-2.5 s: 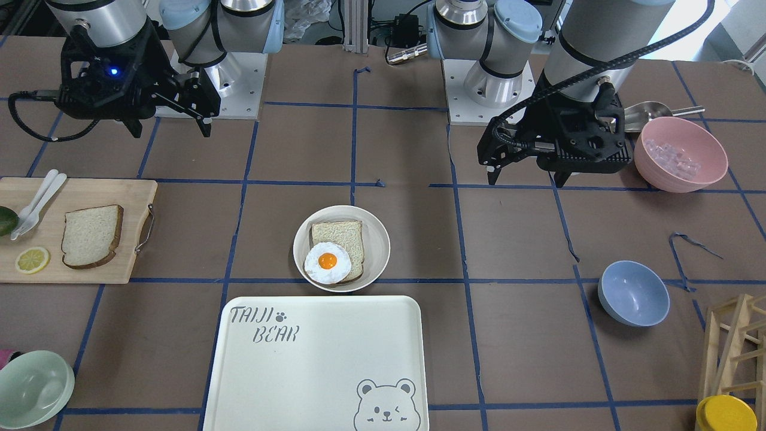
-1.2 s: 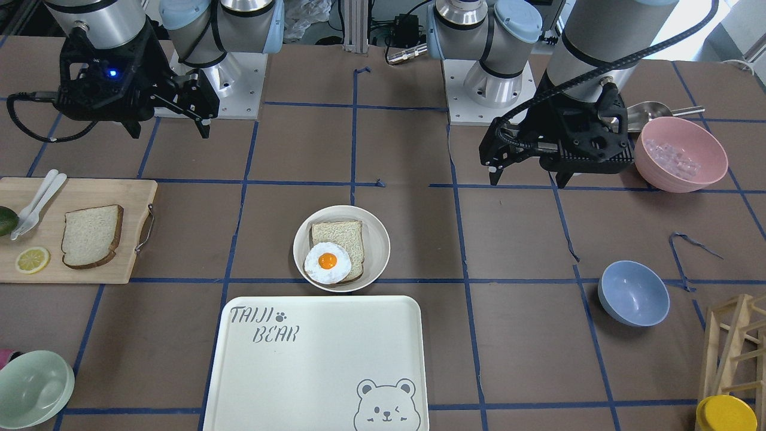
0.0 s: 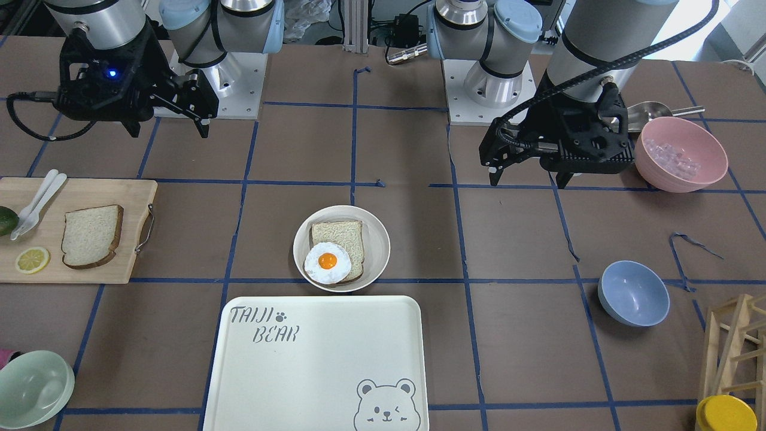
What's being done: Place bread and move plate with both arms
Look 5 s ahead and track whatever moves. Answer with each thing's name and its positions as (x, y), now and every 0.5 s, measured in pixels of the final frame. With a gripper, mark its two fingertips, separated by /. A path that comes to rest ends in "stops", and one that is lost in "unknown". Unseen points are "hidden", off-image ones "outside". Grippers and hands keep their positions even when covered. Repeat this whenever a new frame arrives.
robot's right gripper: (204, 134)/(141, 133) (205, 133)/(143, 133) (202, 137)/(138, 137) (162, 156)/(100, 150) (151, 197)/(101, 187) (140, 234)/(107, 226) (126, 245)/(103, 238) (121, 247)/(98, 241) (116, 252)/(94, 245) (118, 253)/(96, 246) (114, 251)/(102, 247)

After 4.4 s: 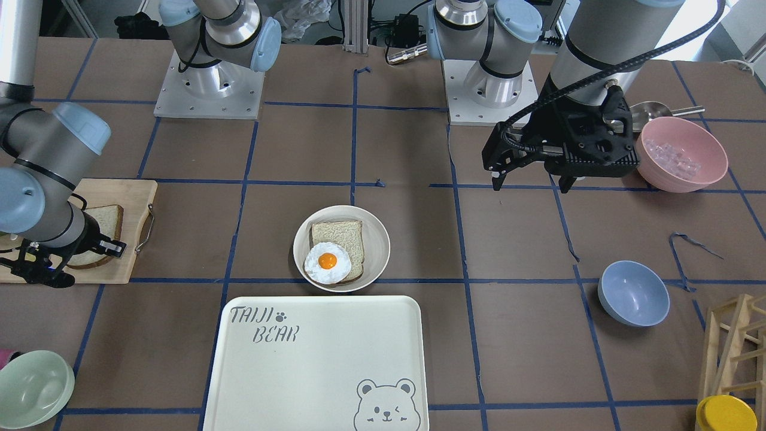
bread slice with dark crust: (92, 236) (93, 235) (93, 234) (93, 227) (93, 220) (166, 217) (246, 222) (279, 229) (312, 237) (331, 245) (333, 251)
robot's right gripper: (118, 253)/(96, 246) (116, 252)/(100, 246) (110, 250)/(107, 249) (92, 242)/(89, 241) (70, 228)/(68, 227) (177, 227)/(174, 226) (274, 224)/(272, 223) (323, 231)/(321, 230) (339, 237)/(337, 236) (342, 241)/(340, 240) (353, 257)/(336, 250)

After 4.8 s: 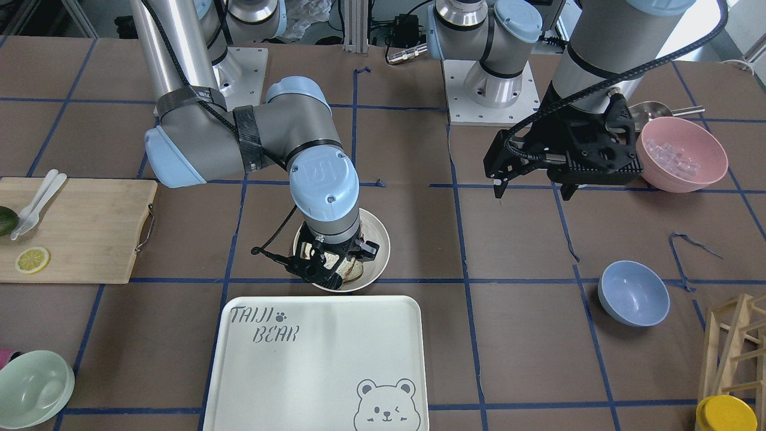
robot's left gripper: (561, 194)/(501, 193) (561, 194)/(500, 193) (559, 195)/(499, 193) (523, 205)/(470, 204) (479, 209)/(434, 213) (433, 214)/(391, 219) (416, 217)/(377, 222) (408, 220)/(372, 227) (405, 228)/(369, 234) (398, 231)/(372, 235) (390, 231)/(372, 234)
robot's right gripper: (347, 252)/(340, 249) (359, 262)/(321, 248) (281, 243)/(228, 233) (228, 197)/(169, 191) (215, 181)/(155, 175) (212, 169)/(151, 163) (212, 161)/(151, 157) (213, 155)/(151, 152) (215, 148)/(155, 145) stops

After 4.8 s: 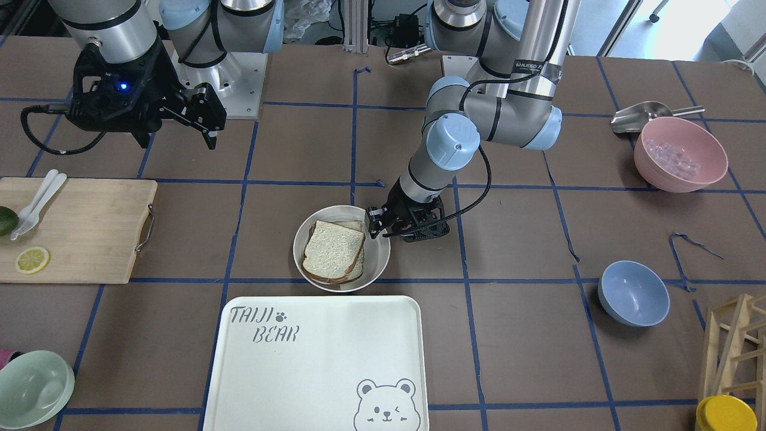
bread slice with dark crust: (333, 251) (328, 250) (323, 249) (317, 246) (337, 271) (340, 309) (336, 335) (329, 357) (322, 378) (319, 384) (318, 384)
round white plate: (341, 248) (338, 247) (335, 247) (329, 245) (347, 270) (352, 307) (347, 331) (339, 351) (331, 372) (328, 376) (327, 376)
pale sandwich base bread slice: (336, 250) (333, 250) (329, 249) (323, 248) (342, 273) (346, 312) (341, 336) (334, 356) (326, 375) (323, 380) (322, 380)
robot's left gripper: (394, 231)/(372, 235) (384, 231)/(374, 233) (379, 233)/(378, 233) (374, 233)/(372, 233) (395, 252)/(393, 252) (404, 292)/(403, 292) (402, 340)/(400, 340) (395, 359)/(394, 359) (382, 354)/(381, 354) stops

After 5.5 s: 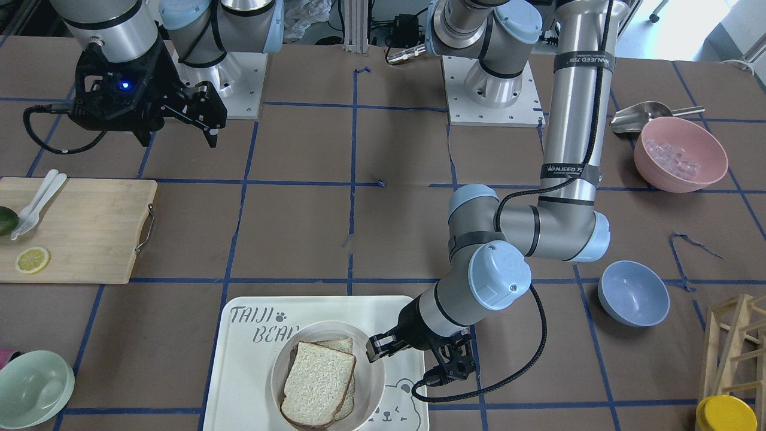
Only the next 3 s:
robot's left gripper: (386, 351)/(372, 356) (413, 341)/(389, 348) (478, 295)/(442, 297) (537, 221)/(489, 223) (543, 192)/(486, 193) (542, 186)/(485, 187) (541, 180)/(484, 180)

